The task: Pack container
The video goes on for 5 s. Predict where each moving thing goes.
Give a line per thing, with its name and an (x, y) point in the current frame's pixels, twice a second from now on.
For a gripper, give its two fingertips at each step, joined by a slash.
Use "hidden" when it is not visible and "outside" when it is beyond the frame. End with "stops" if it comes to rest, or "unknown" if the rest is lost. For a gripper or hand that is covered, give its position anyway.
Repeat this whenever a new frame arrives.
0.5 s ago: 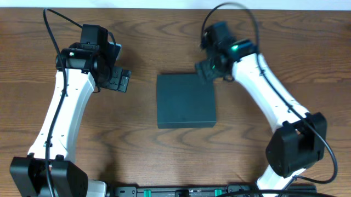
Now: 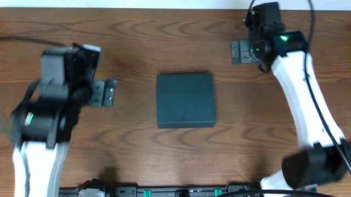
robot's left gripper: (73, 76)/(109, 84) (74, 113)/(109, 120) (78, 118)/(111, 125) (78, 118)/(111, 125) (78, 118)/(111, 125) (78, 117)/(111, 125) (78, 117)/(111, 125) (78, 117)/(111, 125) (78, 117)/(111, 125) (83, 129)/(116, 137) (95, 104)/(127, 112)
robot's right gripper: (237, 52)/(268, 49) (248, 94)/(281, 96) (252, 114)/(283, 119) (252, 115)/(283, 120) (252, 116)/(283, 120) (240, 110)/(270, 105) (234, 116)/(263, 109) stops

